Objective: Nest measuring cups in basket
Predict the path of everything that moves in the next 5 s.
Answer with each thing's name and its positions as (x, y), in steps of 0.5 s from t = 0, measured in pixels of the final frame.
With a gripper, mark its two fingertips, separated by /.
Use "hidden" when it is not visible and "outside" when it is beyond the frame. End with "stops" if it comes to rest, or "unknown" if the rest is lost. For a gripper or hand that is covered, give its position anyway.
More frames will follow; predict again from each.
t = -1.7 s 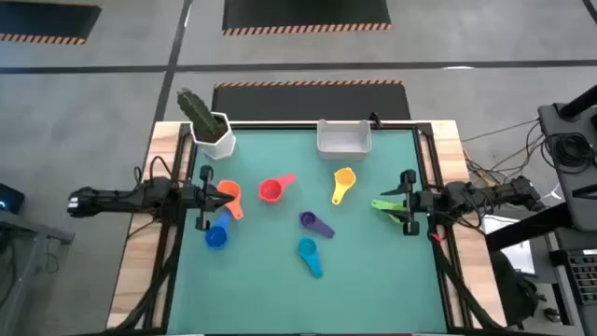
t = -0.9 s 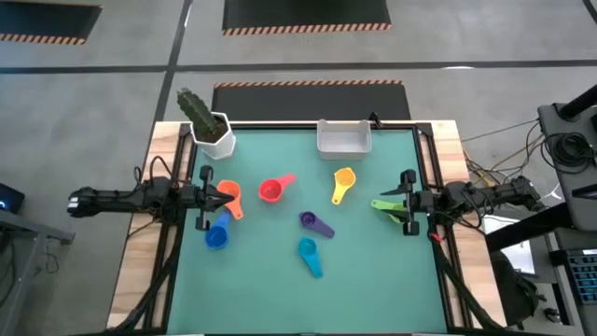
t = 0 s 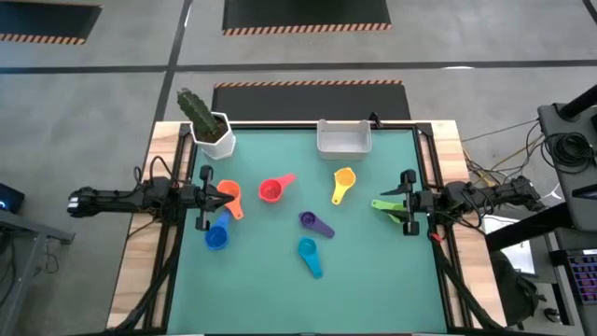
robot's left gripper: (234, 198)/(234, 198) (234, 198)/(234, 198) (215, 185)/(215, 185) (207, 182)/(207, 182) (212, 182)/(212, 182) (210, 175)/(210, 175) (207, 174)/(207, 174) stops
robot's right gripper: (376, 212)/(375, 199) (377, 210)/(376, 198) (384, 181)/(386, 171) (386, 176)/(388, 167) (378, 177)/(381, 168) (363, 176)/(366, 165) (343, 179)/(347, 167) (321, 181)/(325, 168) (297, 182)/(299, 169) (289, 195)/(285, 182) (282, 199)/(277, 187)

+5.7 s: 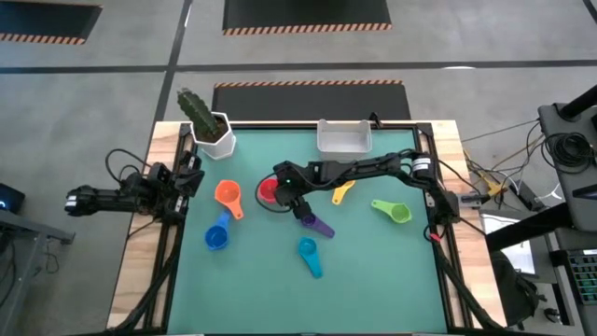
red measuring cup: (274, 188) (275, 188) (276, 188) (267, 184) (258, 181) (249, 181) (240, 181) (236, 184) stops
robot's right gripper: (280, 200)/(276, 190) (280, 202)/(276, 192) (279, 198)/(277, 194) (270, 193)/(270, 193) (252, 192)/(252, 192) (247, 191)/(247, 191) (235, 191)/(235, 191) (230, 195)/(230, 195) stops

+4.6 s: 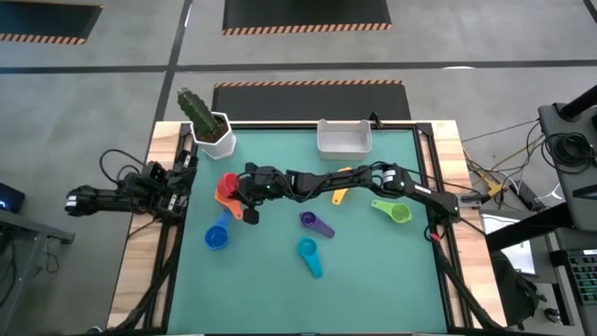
robot's left gripper: (196, 170)/(196, 170) (196, 170)/(196, 170) (196, 170)/(196, 170) (196, 170)/(196, 170) (203, 171)/(203, 171) (237, 191)/(237, 191) (226, 209)/(226, 209) (218, 208)/(218, 208) (222, 210)/(222, 210) (226, 208)/(226, 208) (229, 208)/(229, 208)
robot's right gripper: (229, 196)/(229, 195) (229, 197)/(229, 197) (229, 198)/(229, 198) (229, 201)/(230, 196) (239, 191)/(239, 185) (274, 188)/(274, 188) (272, 190)/(272, 190) (254, 188)/(254, 188) (253, 184)/(253, 184) (253, 186)/(253, 186) (251, 198)/(251, 198)

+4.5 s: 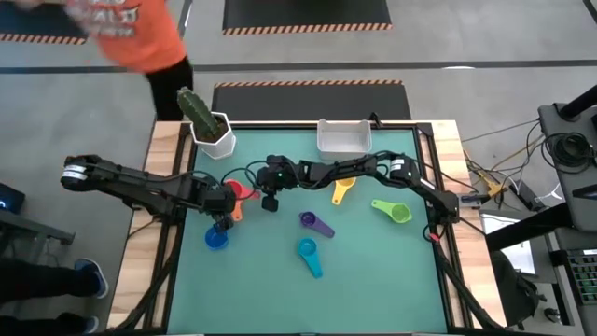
robot's left gripper: (226, 208)/(226, 208) (229, 208)/(229, 208) (229, 211)/(229, 211) (232, 212)/(232, 212) (233, 211)/(233, 211) (243, 209)/(243, 209) (258, 221)/(258, 221) (258, 230)/(258, 230) (240, 210)/(240, 210) (236, 203)/(236, 203) (236, 203)/(236, 203)
robot's right gripper: (253, 186)/(253, 186) (251, 198)/(251, 198) (250, 201)/(250, 201) (249, 202)/(249, 202) (247, 208)/(247, 208) (259, 202)/(259, 202) (301, 215)/(301, 215) (340, 227)/(340, 227) (357, 215)/(357, 215) (356, 197)/(356, 197) (350, 195)/(350, 195)

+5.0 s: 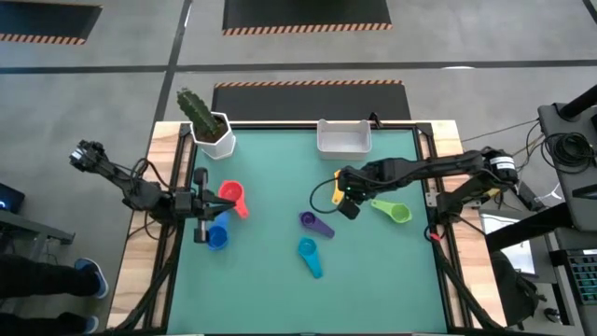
dark blue measuring cup: (217, 232) hidden hidden hidden (217, 232) (217, 232) (228, 238) (243, 231) (239, 204) (235, 194) (235, 194)
robot's left gripper: (236, 203)/(236, 203) (243, 219)/(243, 219) (228, 242)/(228, 242) (225, 238)/(230, 243) (223, 237)/(228, 242) (221, 238)/(225, 242) (220, 254)/(220, 254) (231, 233)/(231, 233) (224, 207)/(224, 207) (223, 201)/(223, 201) (222, 201)/(222, 202)

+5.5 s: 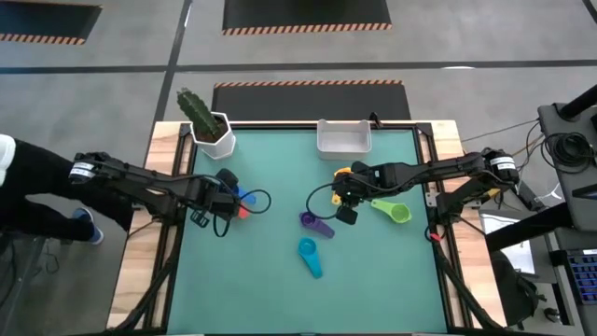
robot's left gripper: (224, 196)/(222, 199) (223, 193)/(218, 200) (221, 193)/(221, 194) (218, 193)/(218, 193) (242, 191)/(242, 191) (254, 181)/(254, 181) (250, 187)/(250, 187) (249, 191)/(249, 191) (248, 196)/(248, 196) (246, 205)/(246, 205) (227, 224)/(227, 224)
robot's right gripper: (339, 196)/(339, 196) (338, 196)/(338, 196) (338, 196)/(338, 196) (338, 195)/(338, 195) (338, 195)/(338, 195) (338, 195)/(338, 195) (338, 196)/(338, 195) (338, 196)/(338, 196) (338, 196)/(338, 196) (325, 195)/(325, 195) (287, 196)/(287, 196)

